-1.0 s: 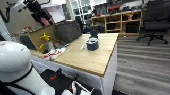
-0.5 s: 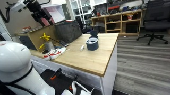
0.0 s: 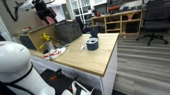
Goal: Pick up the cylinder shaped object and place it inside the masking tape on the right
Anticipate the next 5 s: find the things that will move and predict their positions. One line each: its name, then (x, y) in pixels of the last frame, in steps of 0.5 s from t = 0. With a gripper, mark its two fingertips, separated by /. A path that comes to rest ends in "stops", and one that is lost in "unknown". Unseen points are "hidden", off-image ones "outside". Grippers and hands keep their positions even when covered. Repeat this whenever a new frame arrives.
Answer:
small white cylinder: (82, 48) (82, 48) (82, 48) (82, 48) (82, 48) (82, 48) (82, 48) (82, 48) (82, 48) (81, 48) (80, 44)
gripper: (57, 22)/(49, 24) (68, 26)/(61, 27) (75, 33)/(68, 33) (80, 38)/(74, 39) (81, 40)/(74, 40) (83, 44)/(77, 44) (83, 47)/(77, 48) (84, 46)/(78, 47) (84, 47)/(79, 48) (82, 48)/(80, 49) (81, 46)/(80, 46)

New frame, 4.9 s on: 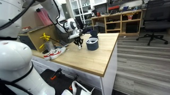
small white cylinder: (80, 46) (80, 39) (84, 36) (87, 37) (89, 37) (90, 39) (91, 41) stops
gripper: (82, 47)/(80, 47) (82, 41)/(80, 41) (85, 37)/(84, 38) (88, 37)/(87, 38) (91, 37)/(89, 38) (93, 40)/(91, 41) (93, 40)/(90, 42) (91, 31)/(85, 34) (82, 27)/(76, 30) (76, 29)/(70, 31) (72, 30)/(66, 32)

